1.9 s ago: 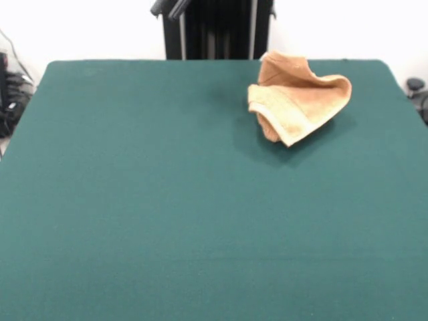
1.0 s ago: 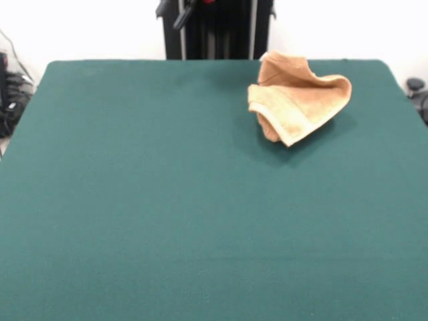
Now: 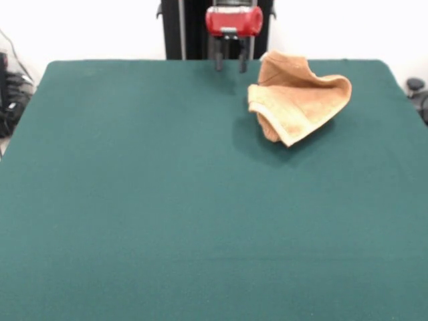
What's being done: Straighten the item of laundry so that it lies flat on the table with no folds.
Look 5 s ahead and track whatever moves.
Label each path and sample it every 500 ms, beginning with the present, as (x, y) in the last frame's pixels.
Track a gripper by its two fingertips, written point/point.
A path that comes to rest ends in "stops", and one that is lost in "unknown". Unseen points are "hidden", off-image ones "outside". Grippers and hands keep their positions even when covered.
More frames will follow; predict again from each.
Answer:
orange towel: (294, 98) (298, 100) (299, 106) (300, 109) (306, 114) (308, 115) stops
gripper: (232, 69)/(214, 67) (256, 75)/(239, 75) (269, 74)/(252, 77) (268, 76)/(252, 79) (277, 72)/(261, 77) (294, 65)/(277, 72) (318, 50)/(300, 60) (320, 42)/(301, 53) (310, 60)/(288, 66) (303, 53)/(277, 58) (261, 37)/(234, 41)

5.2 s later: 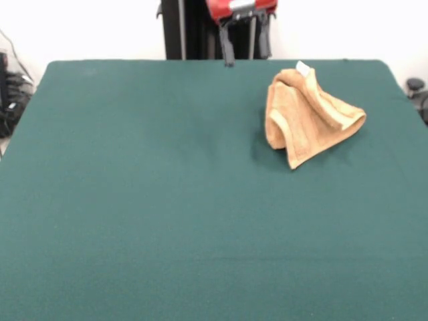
orange towel: (309, 116) (309, 116) (309, 116) (313, 113) (324, 107) (332, 99) (326, 97) (301, 95) (260, 95) (217, 84) (196, 110)
gripper: (264, 54)/(237, 59) (265, 87)/(240, 93) (290, 94)/(266, 105) (303, 95)/(282, 106) (331, 82)/(317, 91) (340, 77)/(340, 77) (328, 83)/(328, 84) (306, 49)/(306, 49) (226, 15)/(226, 15) outside outside

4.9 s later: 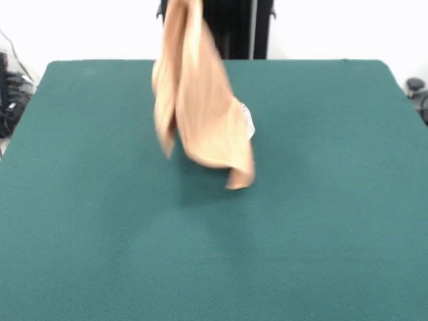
orange towel: (199, 98) (183, 155) (179, 167) stops
gripper: outside outside outside (183, 76)/(156, 80) (226, 102)/(205, 110) (287, 91)/(266, 103) (319, 81)/(299, 95) (328, 91)/(305, 101) (329, 84)/(303, 92) (273, 63)/(244, 69) (215, 69)/(187, 74)

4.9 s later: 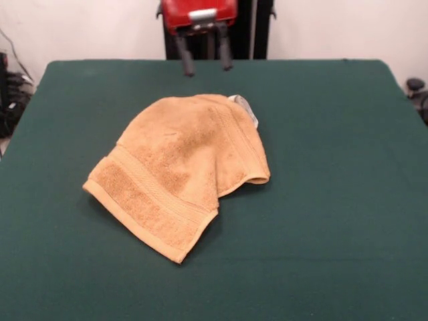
orange towel: (179, 167) (179, 167) (179, 167) (179, 167) (178, 165) (178, 158) (178, 155) (178, 154) (179, 152) (182, 148) (182, 148)
gripper: (224, 67)/(196, 71) (185, 88)/(159, 93) (207, 98)/(184, 106) (215, 103)/(193, 111) (212, 103)/(191, 111) (212, 86)/(193, 95) (217, 87)/(198, 94) (218, 89)/(198, 95) (222, 87)/(203, 94) (240, 80)/(221, 87) (253, 72)/(234, 80)

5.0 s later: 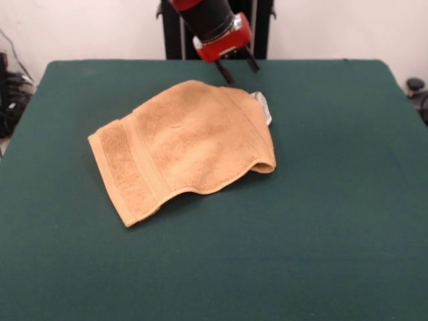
gripper: (253, 72)/(234, 80) (254, 93)/(233, 100) (224, 97)/(199, 104) (200, 98)/(174, 104) (186, 76)/(165, 87) (163, 66)/(143, 79) (152, 78)/(133, 89) (156, 92)/(139, 102) (163, 98)/(142, 108) (156, 87)/(133, 97) (172, 77)/(149, 89)

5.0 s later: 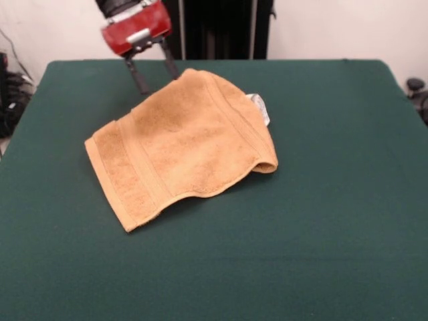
gripper: (172, 77)/(149, 89) (190, 77)/(170, 89) (187, 81)/(170, 93) (187, 83)/(171, 95) (184, 79)/(170, 92) (184, 74)/(169, 88) (168, 95)/(150, 106) (129, 100)/(107, 109) (110, 93)/(86, 102) (130, 88)/(107, 99) (158, 79)/(138, 93)

